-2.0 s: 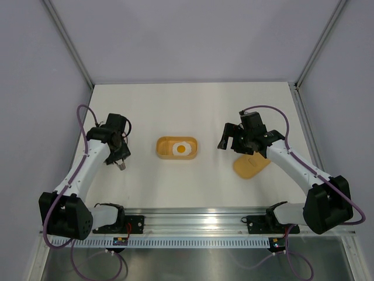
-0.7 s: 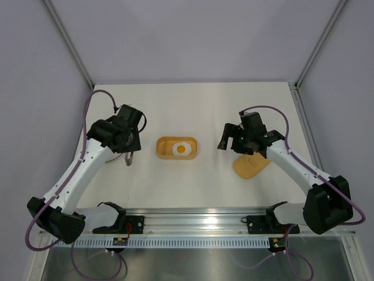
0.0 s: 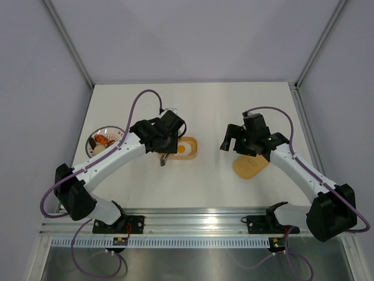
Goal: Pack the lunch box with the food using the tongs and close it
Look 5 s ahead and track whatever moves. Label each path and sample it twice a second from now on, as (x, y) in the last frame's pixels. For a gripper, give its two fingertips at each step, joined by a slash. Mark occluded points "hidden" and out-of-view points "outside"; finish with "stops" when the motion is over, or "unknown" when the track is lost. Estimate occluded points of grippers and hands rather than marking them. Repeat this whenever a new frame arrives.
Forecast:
metal tongs: (168, 146) (172, 150) (168, 153) (169, 153) (169, 152) (169, 150) (161, 145) (125, 141) (99, 143) stops
robot's left gripper: (167, 149)/(174, 150) (168, 153)/(175, 153) (164, 156)/(171, 156) (165, 157)/(172, 157) (164, 156)/(174, 156) (163, 154)/(176, 155) (157, 149)/(168, 149) (125, 145)/(127, 144) (97, 152)/(99, 150) (102, 153)/(104, 152) (100, 152)/(102, 151)

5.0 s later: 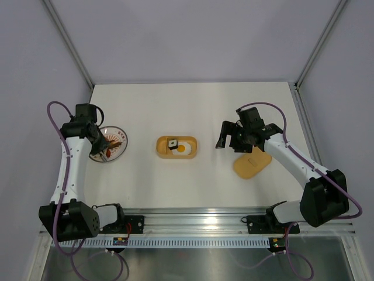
metal tongs: (98, 144) (94, 141) (92, 139) (92, 139) (94, 141) (94, 141) (95, 139) (105, 138) (134, 146) (145, 148) (153, 147)
dark brown oblong food piece: hidden hidden hidden hidden hidden hidden hidden hidden (141, 139) (153, 143) (161, 144)
robot's left gripper: (101, 152)/(102, 151) (92, 151)/(96, 147) (89, 149)/(96, 144) (88, 148)/(96, 144) (92, 150)/(100, 146) (95, 149)/(101, 146) (88, 148)/(94, 145) (105, 140)/(111, 138) (132, 150)/(138, 149) (147, 151)/(153, 151) (150, 151)/(156, 151)
robot's right gripper: (217, 146)/(235, 150) (217, 146)/(235, 150) (216, 147)/(234, 150) (216, 145)/(233, 149) (215, 144)/(233, 148) (215, 144)/(233, 148) (215, 144)/(233, 148) (216, 145)/(234, 148) (220, 144)/(239, 148) (223, 145)/(242, 149) (225, 145)/(244, 150)

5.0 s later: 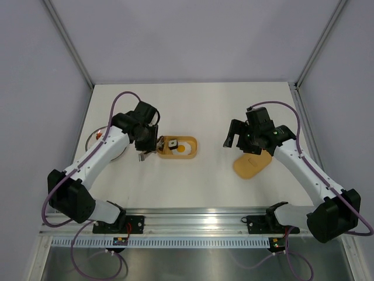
metal tongs: (153, 148) (154, 146) (155, 146) (155, 142) (155, 143) (156, 144) (156, 146) (154, 145) (154, 145) (155, 145) (151, 129)
robot's left gripper: (150, 151)/(156, 151) (150, 148)/(157, 148) (148, 148)/(158, 148) (149, 144)/(158, 144) (149, 145)/(158, 145) (151, 146)/(159, 147) (152, 147)/(159, 148) (150, 148)/(156, 149) (151, 149)/(156, 150) (149, 148)/(158, 150) (150, 134)/(153, 135)

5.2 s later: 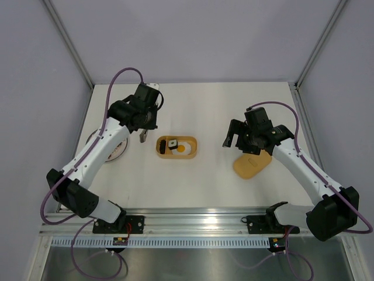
metal tongs: (150, 122) (147, 117) (145, 115) (147, 124) stops
orange lunch box lid: (252, 163) (252, 163) (252, 163) (252, 163) (252, 163) (248, 160) (237, 154) (228, 150) (224, 149) (220, 149) (220, 148)
robot's left gripper: (149, 124)/(151, 124) (146, 115)/(149, 115) (142, 118)/(148, 118) (135, 118)/(154, 119) (129, 119)/(149, 117) (136, 139)/(156, 137) (141, 138)/(161, 136) (181, 148)/(198, 151) (199, 154)/(214, 156) (205, 154)/(220, 154) (207, 158)/(220, 157)
robot's right gripper: (224, 145)/(243, 150) (224, 148)/(242, 153) (225, 149)/(244, 154) (227, 148)/(246, 154) (229, 159)/(246, 164) (233, 161)/(233, 161) (230, 151)/(230, 151) (220, 141)/(220, 141) (216, 139)/(216, 139) (213, 140)/(213, 140) (211, 140)/(211, 140)

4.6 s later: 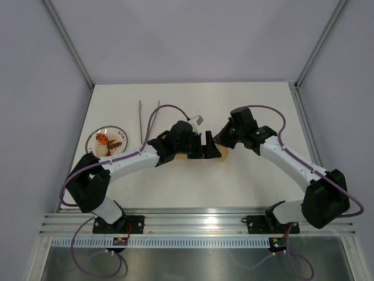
orange lunch box lid: (220, 149) (219, 148) (218, 148) (220, 149) (214, 145) (196, 142) (179, 145) (179, 143) (177, 134) (172, 131) (171, 136)
robot's left gripper: (206, 156)/(221, 155) (207, 158)/(220, 157) (208, 158)/(215, 157) (208, 158)/(208, 158) (198, 153)/(199, 153) (174, 147)/(175, 147) (160, 149)/(161, 149) (159, 149)/(160, 149) (163, 142)/(163, 142) (156, 142)/(157, 142) (155, 146)/(155, 146)
robot's right gripper: (213, 140)/(213, 140) (211, 140)/(211, 140) (210, 139)/(210, 139) (210, 140)/(210, 140) (219, 132)/(230, 141) (237, 132)/(251, 142) (234, 138)/(249, 146) (231, 139)/(245, 147) (220, 140)/(235, 147) stops

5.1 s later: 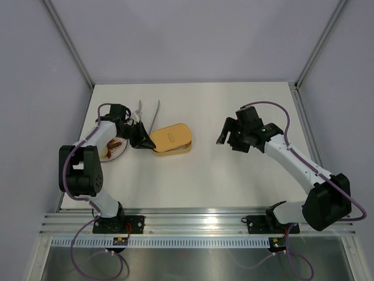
robot's left gripper: (155, 147)/(155, 146) (153, 150)/(156, 147) (147, 151)/(155, 147) (140, 142)/(141, 142) (141, 148)/(141, 148) (144, 148)/(144, 148) (146, 147)/(146, 147) (146, 146)/(146, 146) (145, 143)/(145, 143) (153, 143)/(153, 143) (154, 143)/(154, 143)
robot's right gripper: (217, 142)/(233, 148) (217, 143)/(233, 149) (217, 143)/(232, 149) (191, 137)/(205, 137) (188, 136)/(197, 137) (191, 138)/(191, 138) (191, 140)/(191, 140) stops

